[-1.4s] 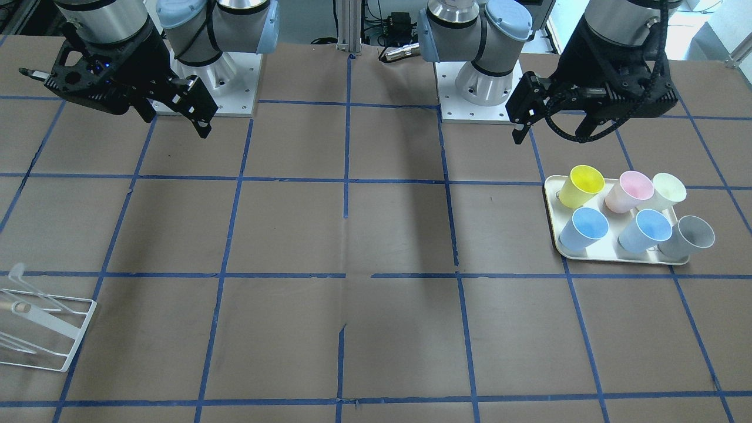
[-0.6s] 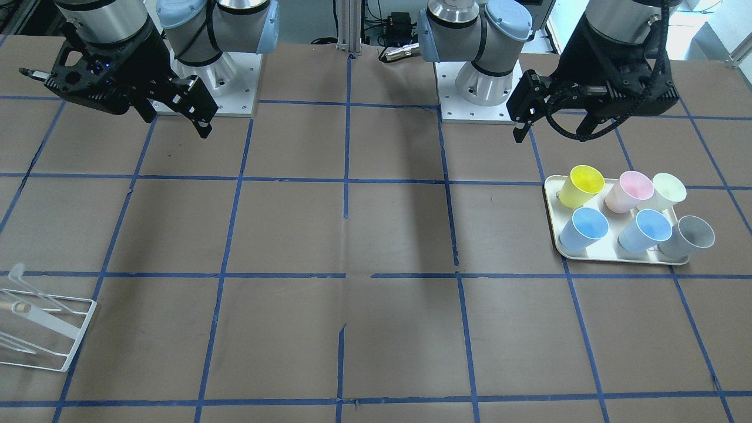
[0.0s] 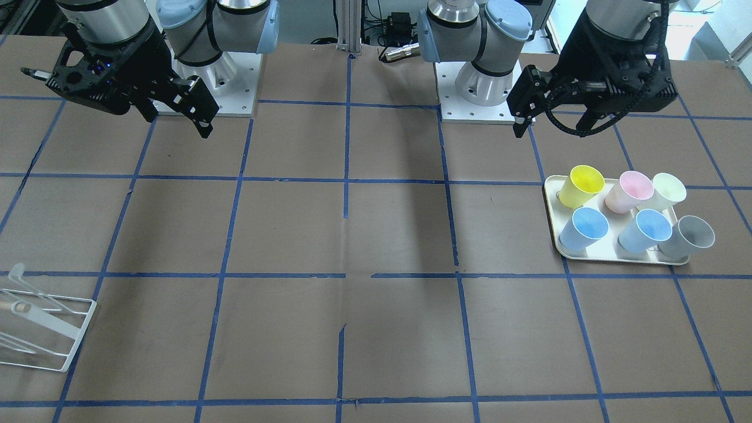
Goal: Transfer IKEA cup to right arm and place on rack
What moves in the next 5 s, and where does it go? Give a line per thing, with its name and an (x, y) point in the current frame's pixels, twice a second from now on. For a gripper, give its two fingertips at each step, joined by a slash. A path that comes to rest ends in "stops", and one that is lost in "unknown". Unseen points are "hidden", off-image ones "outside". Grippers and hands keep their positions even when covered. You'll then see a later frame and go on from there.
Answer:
light blue cup: (584, 229) (584, 229) (584, 229) (584, 229) (584, 229) (584, 229) (583, 231) (582, 232) (581, 235) (580, 238) (536, 193)
robot's left gripper: (574, 137)/(517, 137) (604, 158)/(551, 151) (644, 191)/(598, 180) (649, 221)/(608, 213) (634, 243)/(595, 236) (615, 247)/(578, 241) (609, 248)/(573, 242) (592, 250)/(581, 248) (600, 249)/(598, 249) (608, 248)/(607, 248) (552, 242)/(551, 241)
robot's right gripper: (185, 137)/(130, 122) (184, 136)/(128, 120) (184, 129)/(128, 114) (184, 129)/(128, 114) (185, 131)/(129, 116) (185, 131)/(129, 116) (185, 130)/(129, 116) (185, 130)/(129, 116) (198, 128)/(143, 116) (261, 113)/(220, 111) (312, 79)/(292, 73)

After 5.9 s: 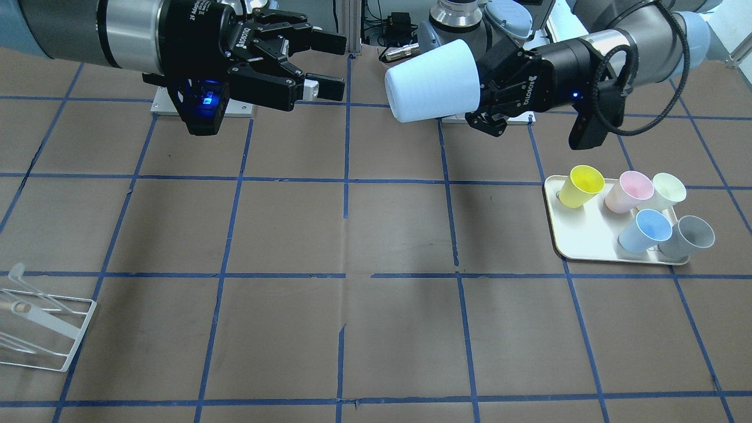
light blue cup: (432, 82) (417, 55) (406, 36) (405, 35) (404, 33) (404, 32) (404, 30) (403, 29) (397, 35) (391, 43) (382, 50)
robot's left gripper: (432, 109)/(432, 107) (406, 72)/(406, 70) (402, 62)/(402, 60) (401, 60)/(401, 58) (401, 58)/(401, 56) (400, 54)/(400, 52) (400, 52)/(400, 50) (400, 52)/(400, 49) (400, 59)/(400, 42) (408, 81)/(413, 11) (408, 82)/(414, 9)
robot's right gripper: (343, 80)/(341, 41) (346, 81)/(344, 38) (360, 80)/(355, 36) (373, 79)/(365, 34) (359, 87)/(355, 38) (350, 85)/(347, 36) (358, 61)/(354, 14) (382, 46)/(373, 0) (394, 42)/outside (402, 28)/outside (391, 39)/(384, 7)

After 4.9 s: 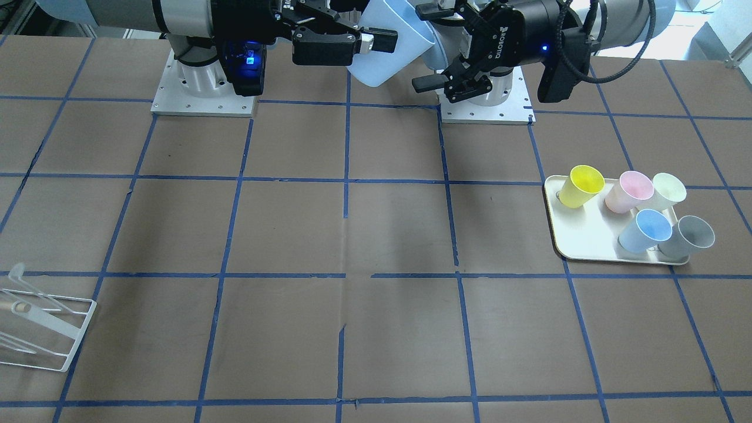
light blue cup: (389, 45) (349, 77) (309, 108) (259, 142) (166, 185) (72, 228) hidden hidden hidden hidden hidden
robot's left gripper: (408, 82)/(414, 10) (409, 78)/(417, 5) (430, 115)/(420, 59) (472, 142)/(440, 107) (484, 147)/(437, 119) (503, 152)/(448, 142) (540, 151)/(480, 148) (558, 170)/(499, 169) stops
robot's right gripper: (395, 34)/(387, 2) (364, 81)/(359, 48) (333, 108)/(327, 80) (277, 142)/(259, 123) (188, 177)/(156, 163) (65, 229)/(21, 213) outside outside outside outside outside

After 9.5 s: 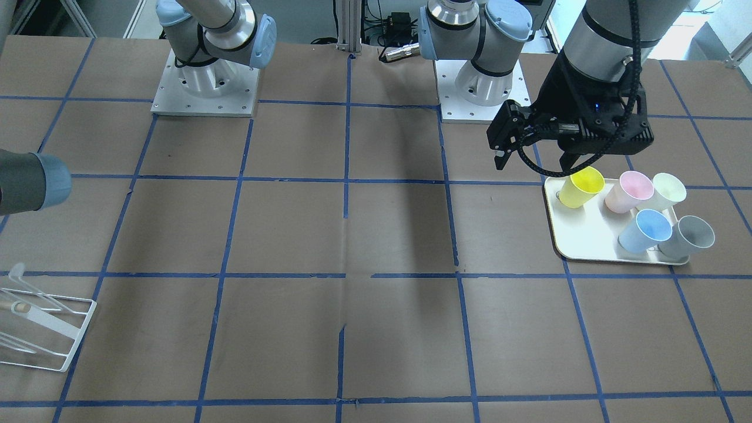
light blue cup: hidden hidden hidden hidden (0, 274) (0, 274) (1, 275) (2, 275) (6, 276) (8, 277) (19, 277)

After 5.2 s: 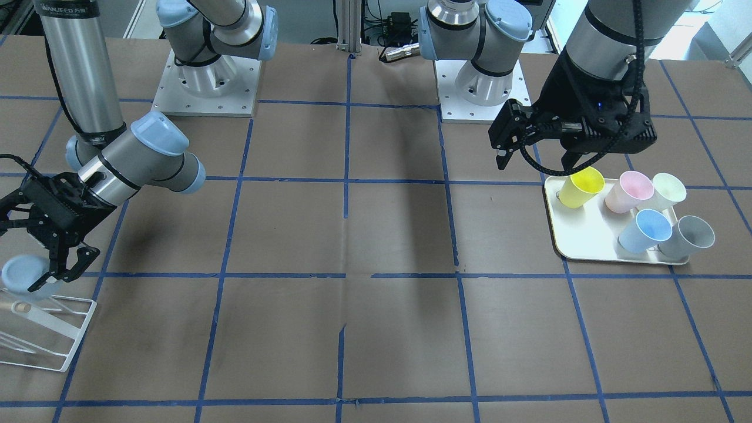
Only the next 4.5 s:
robot's left gripper: (561, 169)/(502, 168) (561, 169)/(501, 168) (562, 169)/(502, 168) (562, 169)/(502, 167) (562, 169)/(502, 167) (566, 168)/(506, 167) (569, 167)/(510, 166) (571, 167)/(511, 166) (575, 168)/(514, 168) (581, 169)/(520, 169)
robot's right gripper: outside outside outside outside (5, 212)/outside (77, 198)/(3, 182) (139, 170)/(75, 163) (191, 152)/(129, 149) (190, 131)/(129, 127) (170, 125)/(108, 118)

